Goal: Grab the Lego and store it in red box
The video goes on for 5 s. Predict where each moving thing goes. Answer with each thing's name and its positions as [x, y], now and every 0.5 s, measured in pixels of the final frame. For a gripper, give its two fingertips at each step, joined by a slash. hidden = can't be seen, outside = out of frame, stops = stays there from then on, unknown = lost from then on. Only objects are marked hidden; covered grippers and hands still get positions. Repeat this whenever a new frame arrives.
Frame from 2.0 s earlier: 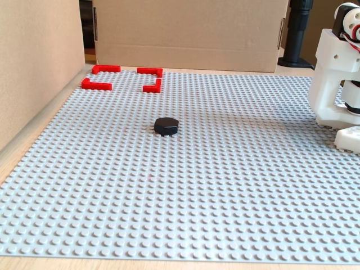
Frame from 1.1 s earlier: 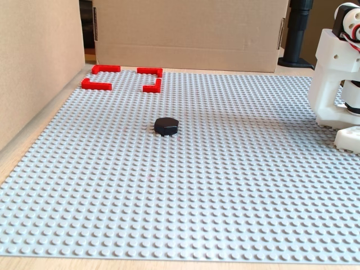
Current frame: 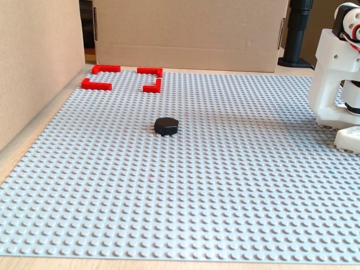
white robot gripper: outside outside outside outside [173, 71]/[163, 60] [172, 100]/[163, 85] [173, 121]/[167, 106] [175, 137]/[169, 120] [171, 137]/[166, 121] [168, 137]/[163, 122] outside

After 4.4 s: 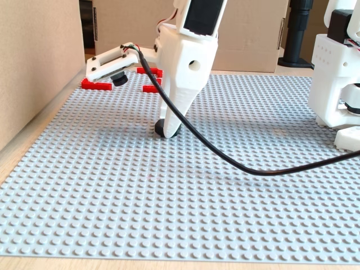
black hexagonal Lego piece: [168, 128] hidden hidden hidden hidden [130, 65] [127, 76] [126, 80] stops
white robot gripper: [168, 137]/[163, 122] outside outside outside outside [121, 64]/[136, 60] outside outside outside outside outside

